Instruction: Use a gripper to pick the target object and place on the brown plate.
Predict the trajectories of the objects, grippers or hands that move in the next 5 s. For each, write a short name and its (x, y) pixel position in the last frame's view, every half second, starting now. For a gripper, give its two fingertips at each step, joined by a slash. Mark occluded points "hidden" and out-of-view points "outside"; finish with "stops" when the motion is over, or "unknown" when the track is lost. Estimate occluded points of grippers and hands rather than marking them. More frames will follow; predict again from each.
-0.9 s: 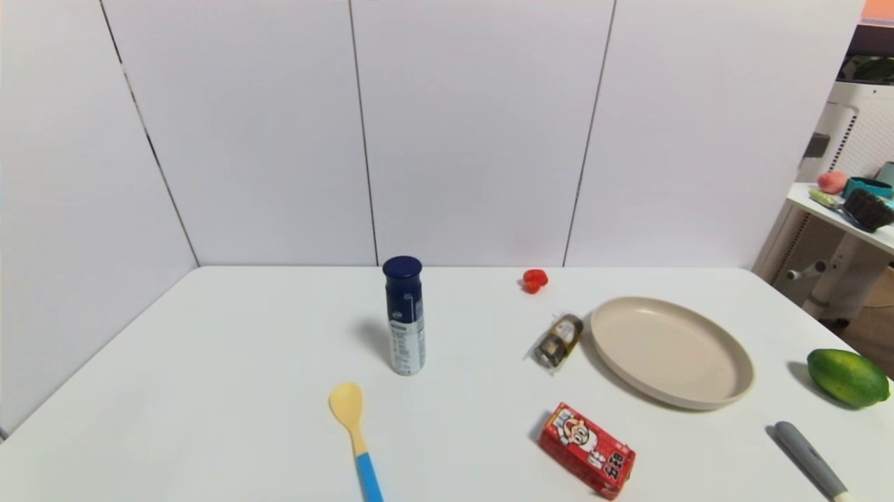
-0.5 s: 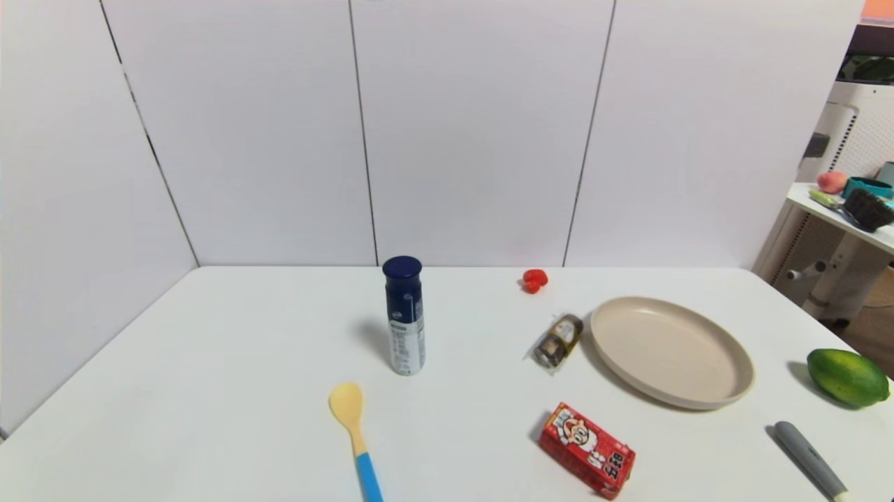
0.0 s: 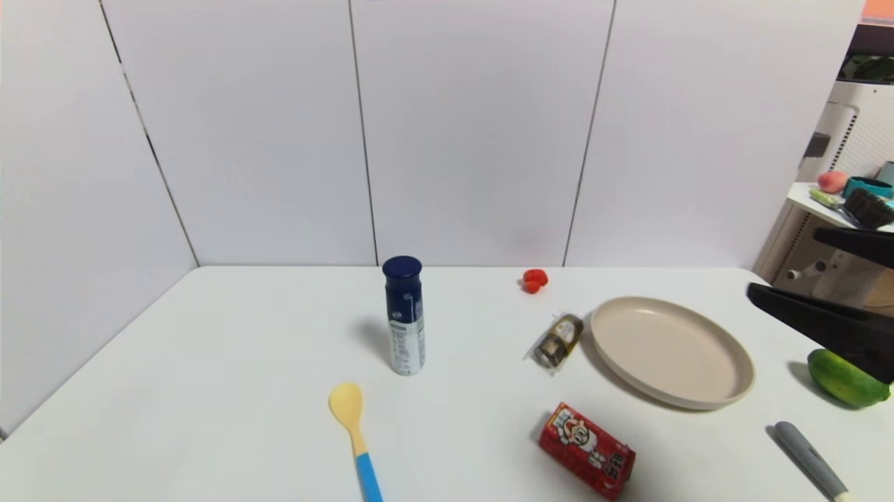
blue and white bottle: (405, 315) (405, 315) (405, 315) (405, 315) (405, 315) (405, 315) (408, 312) (423, 305) (458, 279) (590, 265) (703, 271)
black robot gripper: (747, 290)/(814, 234) (513, 270)/(569, 221) (419, 321)/(469, 269) (384, 325)/(436, 277) (370, 322)/(421, 277) (364, 317)/(412, 275) (377, 307)/(402, 286) (393, 301)/(418, 280) (427, 273)/(453, 255) (558, 253)/(586, 238) (669, 253)/(700, 241)

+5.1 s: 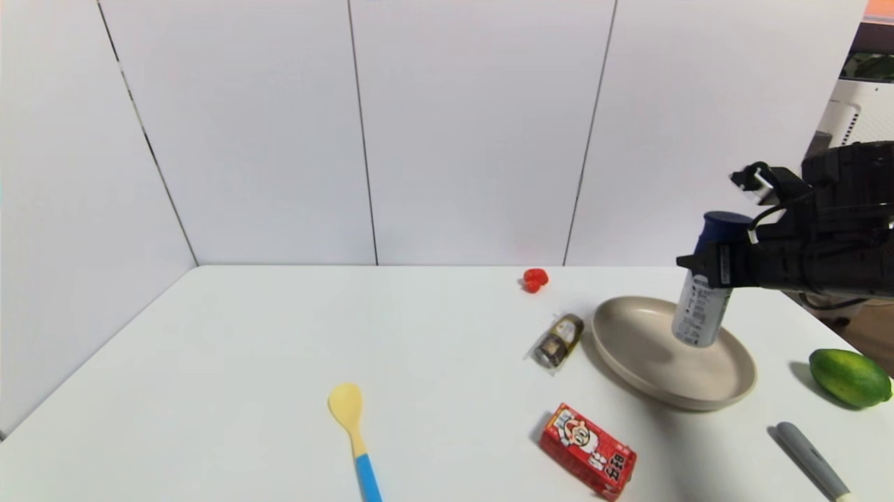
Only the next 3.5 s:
blue and white bottle: (711, 279) (707, 302) (705, 318) stops
black robot gripper: (676, 261)/(708, 248) (673, 283)/(706, 271) (665, 298)/(718, 282) (692, 306)/(763, 291) (774, 383)/(840, 371) (841, 482)/(893, 471) outside outside

